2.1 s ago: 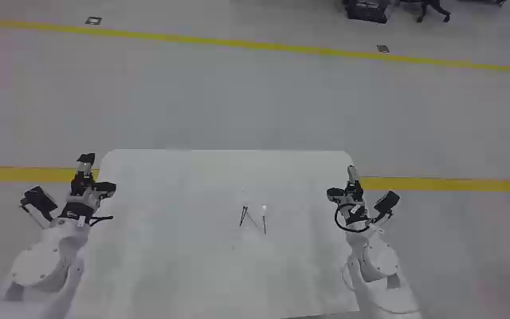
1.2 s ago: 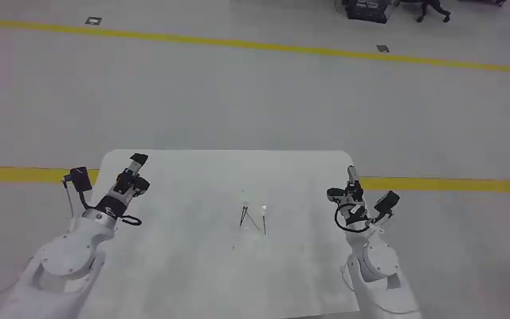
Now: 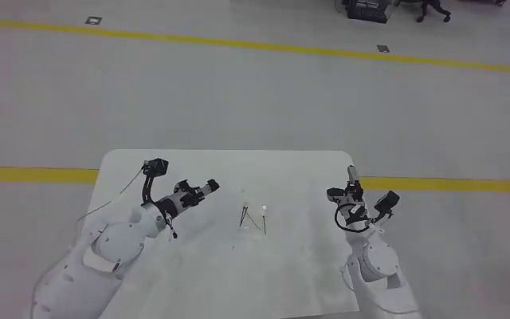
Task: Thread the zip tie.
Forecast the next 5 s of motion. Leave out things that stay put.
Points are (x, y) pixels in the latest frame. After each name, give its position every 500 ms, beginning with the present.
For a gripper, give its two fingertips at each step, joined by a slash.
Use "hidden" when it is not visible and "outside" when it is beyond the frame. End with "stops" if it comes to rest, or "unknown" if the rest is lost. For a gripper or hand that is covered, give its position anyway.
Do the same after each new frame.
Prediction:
left gripper: (216, 183)/(199, 192) (243, 205)/(230, 210) (252, 213)/(239, 215) (259, 220)/(243, 216) (260, 223)/(243, 216) (259, 223)/(242, 216) (258, 224)/(241, 215) (258, 225)/(241, 215) stops

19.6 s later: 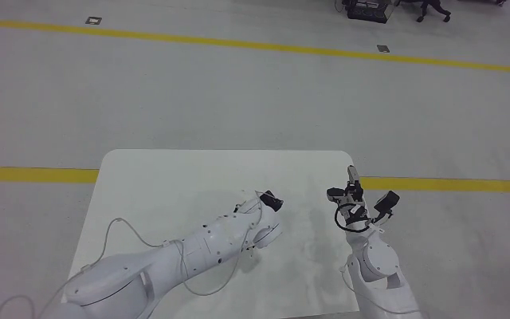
left gripper: (253, 229)/(240, 221) (252, 227)/(242, 222) (250, 226)/(245, 224) (249, 225)/(246, 223) (250, 223)/(247, 221) (250, 221)/(248, 219) (253, 221)/(251, 220) (258, 225)/(256, 224) stops

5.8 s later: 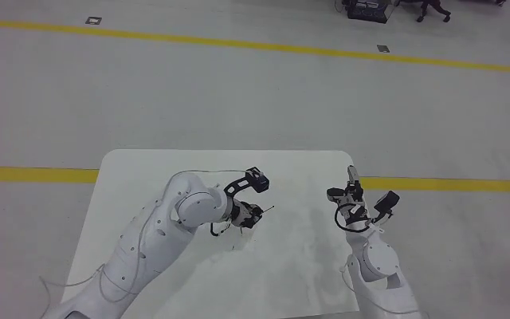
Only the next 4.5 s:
left gripper: (259, 215)/(257, 215) (259, 206)/(257, 208) (261, 207)/(258, 209) (263, 206)/(260, 208) (264, 206)/(261, 208) (264, 206)/(261, 208) (263, 206)/(261, 208) stops
right gripper: (351, 167)/(330, 193) (315, 175)/(309, 191) (285, 191)/(290, 199) (276, 193)/(284, 195) (273, 192)/(280, 192) (279, 189)/(279, 193) (280, 189)/(278, 194) (278, 192)/(277, 196) (275, 194)/(276, 197) (275, 195)/(276, 198)

